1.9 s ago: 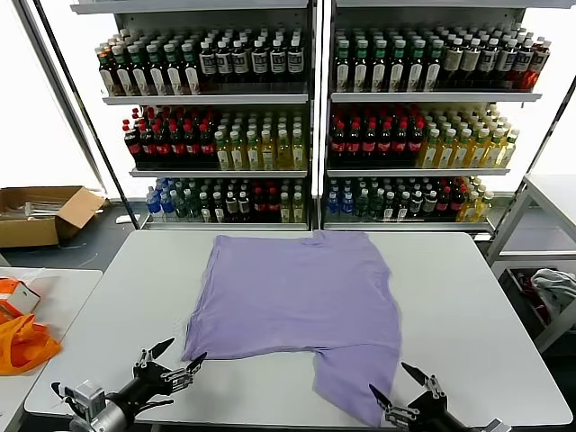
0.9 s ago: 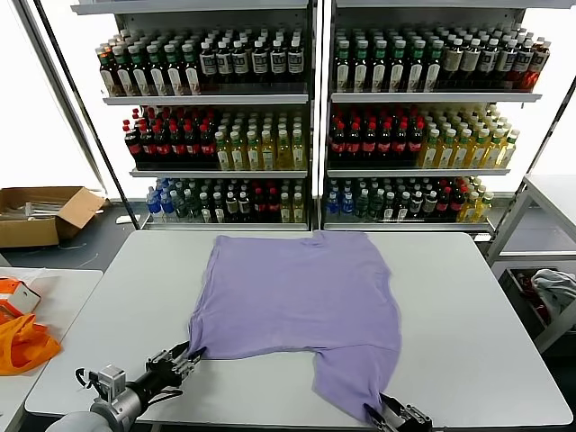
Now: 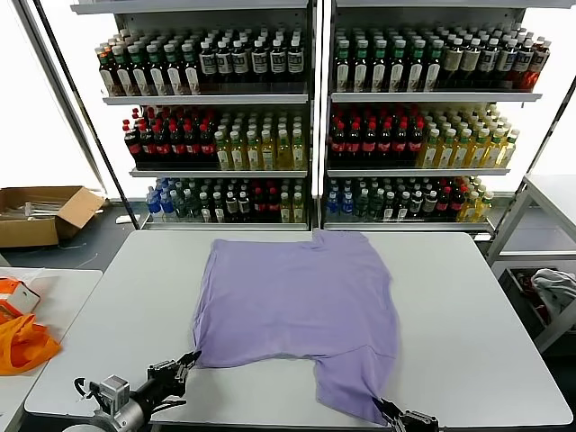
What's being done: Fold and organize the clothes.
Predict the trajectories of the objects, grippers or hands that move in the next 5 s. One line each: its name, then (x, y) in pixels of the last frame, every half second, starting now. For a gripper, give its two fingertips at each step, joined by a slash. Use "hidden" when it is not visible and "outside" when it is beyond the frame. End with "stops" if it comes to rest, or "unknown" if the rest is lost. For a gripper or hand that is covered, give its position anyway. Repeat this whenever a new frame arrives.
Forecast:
purple T-shirt: (302, 311) (302, 314) (302, 317) (302, 317) (302, 317) (300, 311) (297, 298) (294, 287) stops
robot's left gripper: (196, 349)/(198, 350) (193, 347)/(195, 348) (194, 337)/(195, 338) (194, 337)/(196, 338) (194, 338)/(196, 338) (191, 335)/(193, 336) (191, 327)/(192, 328) (193, 304)/(195, 304) (194, 289)/(199, 291) (183, 293)/(205, 299) (189, 304)/(212, 307)
robot's right gripper: (375, 398)/(372, 400) (373, 381)/(371, 382) (378, 378)/(370, 383) (387, 407)/(367, 419) (367, 405)/(365, 407) (366, 355)/(364, 355) (370, 304)/(368, 304) (365, 271)/(363, 271) (358, 261)/(351, 262) (385, 288)/(360, 292) (387, 312)/(368, 315)

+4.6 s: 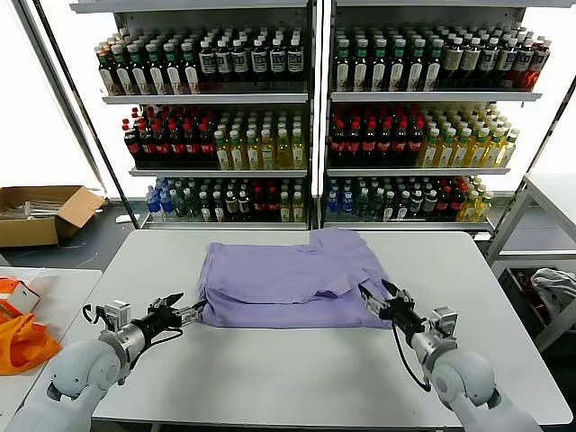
purple T-shirt: (294, 284) (294, 284) (294, 285) (293, 296) (293, 318) (290, 335) stops
robot's left gripper: (183, 295)/(208, 301) (192, 307)/(211, 309) (199, 315)/(202, 316) (196, 330)/(197, 330) (185, 361)/(187, 362) (162, 378)/(176, 382) (140, 345)/(172, 353) (168, 298)/(195, 306) (188, 274)/(212, 281) (194, 277)/(216, 282) (208, 283)/(215, 285)
robot's right gripper: (389, 297)/(361, 301) (386, 314)/(370, 317) (379, 321)/(377, 321) (385, 333)/(383, 333) (393, 369)/(391, 370) (408, 346)/(389, 351) (417, 284)/(385, 293) (384, 252)/(358, 259) (366, 256)/(342, 262) (352, 261)/(337, 265) (343, 265)/(341, 265)

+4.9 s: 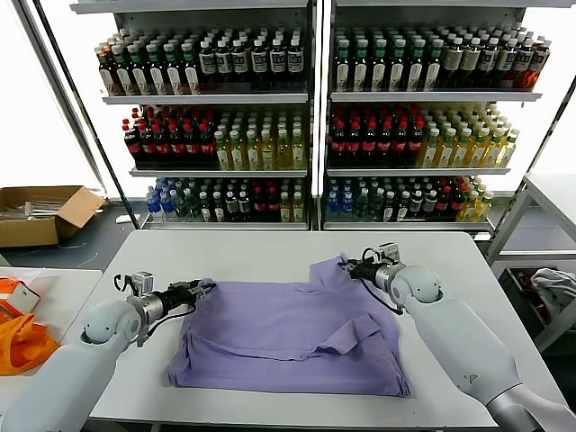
purple T-shirt: (290, 336) (288, 333) (287, 331) (286, 342) (288, 353) (288, 355) (288, 355) (286, 355) (281, 355) (225, 351) (169, 341)
robot's left gripper: (206, 283)/(215, 286) (208, 277)/(210, 277) (200, 271)/(202, 271) (191, 297)/(193, 298) (191, 334)/(194, 336) (162, 325)/(184, 336) (151, 339)/(188, 338) (164, 356)/(192, 351) (177, 358)/(183, 357) (107, 339)/(109, 338) (80, 281)/(83, 281)
robot's right gripper: (345, 265)/(340, 266) (342, 254)/(341, 255) (353, 251)/(351, 251) (367, 290)/(365, 291) (378, 334)/(372, 336) (427, 309)/(399, 314) (456, 307)/(420, 312) (463, 308)/(425, 314) (464, 304)/(427, 310) (467, 299)/(430, 304) (467, 299)/(430, 304)

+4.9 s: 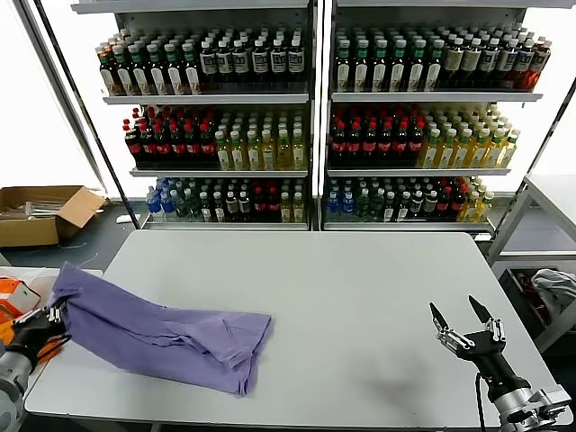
purple T-shirt: (162, 340) (195, 343) (203, 347) (203, 350) (203, 350) (204, 350) (204, 350) (174, 340) (124, 323) (73, 306) (122, 319)
robot's left gripper: (66, 290)/(69, 290) (161, 289)/(163, 289) (211, 318)/(215, 319) (226, 339)/(246, 343) (170, 306)/(204, 308) (143, 313)/(176, 311) (148, 329)/(179, 326) (164, 335)/(176, 334) (128, 319)/(131, 319) (41, 276)/(45, 276) (132, 300)/(135, 300)
robot's right gripper: (467, 298)/(430, 303) (465, 303)/(428, 308) (459, 309)/(423, 314) (461, 307)/(425, 311) (456, 306)/(420, 311) (456, 303)/(419, 309) (455, 304)/(419, 309) (458, 303)/(422, 308) (461, 300)/(424, 305) (459, 299)/(423, 304) (465, 301)/(428, 306)

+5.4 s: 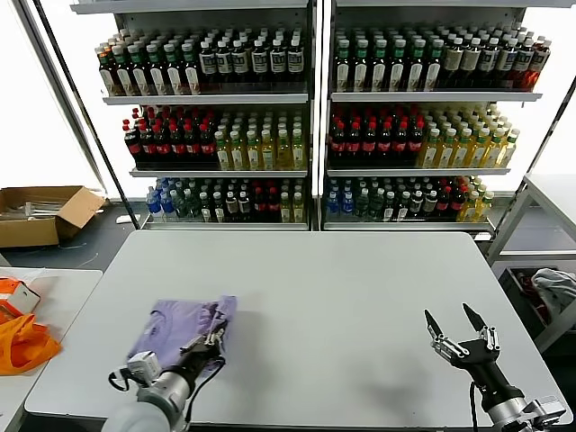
purple T-shirt: (182, 335) (227, 334) (232, 336) (233, 339) (235, 341) (276, 336) (304, 332) stops
robot's left gripper: (221, 322)/(224, 322) (259, 314)/(268, 309) (220, 292)/(241, 279) (198, 285)/(220, 272) (194, 288)/(217, 274) (196, 291)/(218, 278) (194, 293)/(217, 280) (197, 294)/(219, 280) (195, 294)/(217, 280) (192, 295)/(215, 282) (188, 296)/(211, 282)
robot's right gripper: (460, 305)/(424, 310) (426, 310)/(392, 317) (341, 330)/(310, 337) (287, 342)/(265, 348) (277, 349)/(274, 350) (330, 338)/(327, 339) (371, 311)/(355, 318) (351, 310)/(320, 323) (337, 316)/(306, 326) (309, 310)/(278, 322) (311, 317)/(280, 328)

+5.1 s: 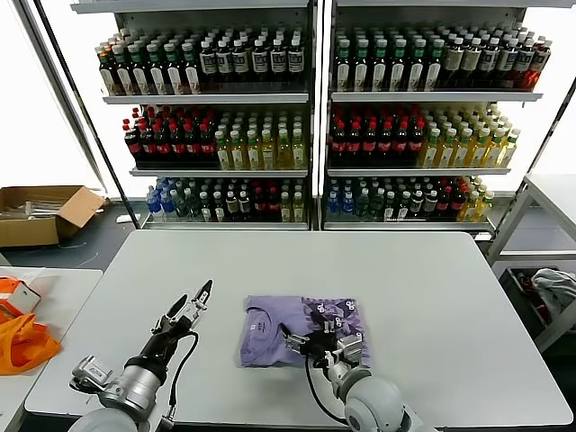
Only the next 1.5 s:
robot's left gripper: (188, 296)/(211, 282) (170, 294)/(196, 282) (147, 299)/(175, 287) (127, 298)/(159, 290)
robot's right gripper: (312, 315)/(281, 325) (356, 280)/(323, 288) (427, 274)/(390, 279) (449, 282)/(410, 286)

